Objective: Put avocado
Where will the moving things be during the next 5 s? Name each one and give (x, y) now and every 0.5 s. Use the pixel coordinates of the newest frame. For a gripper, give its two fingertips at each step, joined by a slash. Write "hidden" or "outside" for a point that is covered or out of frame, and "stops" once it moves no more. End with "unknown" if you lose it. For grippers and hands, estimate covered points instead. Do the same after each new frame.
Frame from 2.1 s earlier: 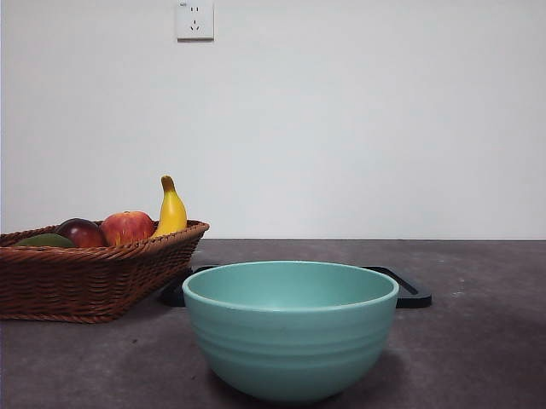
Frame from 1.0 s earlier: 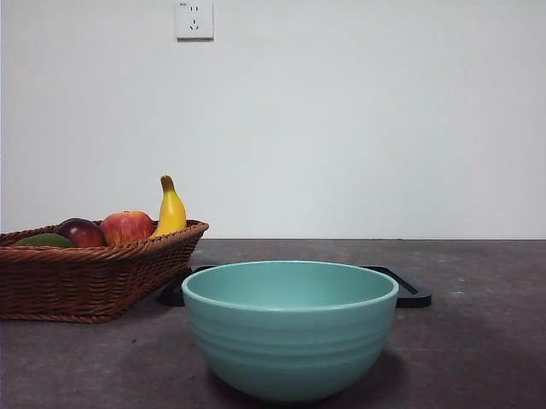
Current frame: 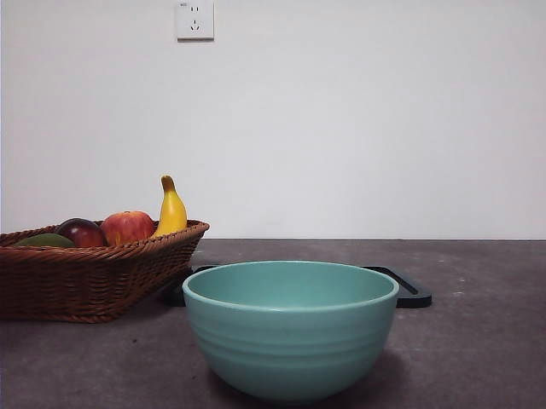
green avocado: (44, 253) (44, 253) (44, 253) (44, 253) (82, 179) (199, 77) (295, 250) (294, 313) (296, 323) stops
left gripper: outside outside (0, 162)/(53, 156) (13, 235)/(73, 237) (53, 174)/(110, 179) (154, 79)/(235, 66) (261, 242)/(336, 252) (266, 305)/(335, 321) (250, 273)/(330, 280) (177, 71)/(243, 33) (0, 68)/(57, 51)

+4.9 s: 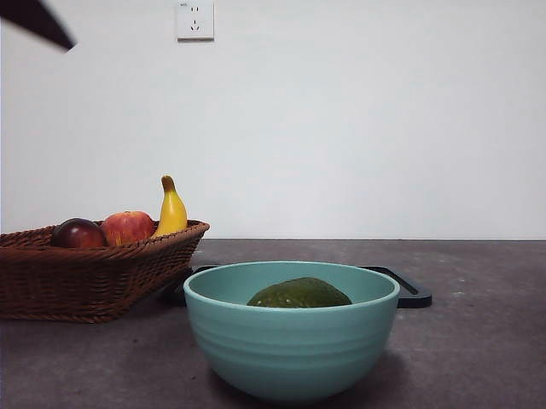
green avocado: (299, 323) (299, 323) (299, 323) (294, 317) (276, 293) (290, 199) (284, 235) (285, 251) (287, 255) stops
teal bowl: (291, 330) (291, 330) (291, 330) (286, 324) (267, 298) (291, 204) (287, 237) (288, 253) (290, 259) stops
left gripper: (0, 64)/(71, 48) (0, 84)/(3, 66) (0, 84)/(3, 66) (0, 84)/(3, 66) (0, 84)/(3, 66) (0, 84)/(3, 66) (0, 84)/(3, 66) outside outside outside outside
right gripper: outside (410, 106)/(462, 158) (328, 238)/(377, 251) (319, 281)/(351, 285) (318, 260)/(329, 263) (333, 182)/(340, 184) (325, 221)/(330, 223) (323, 237)/(328, 238) (320, 207)/(347, 212) (361, 84)/(391, 94) (418, 0)/(443, 20)

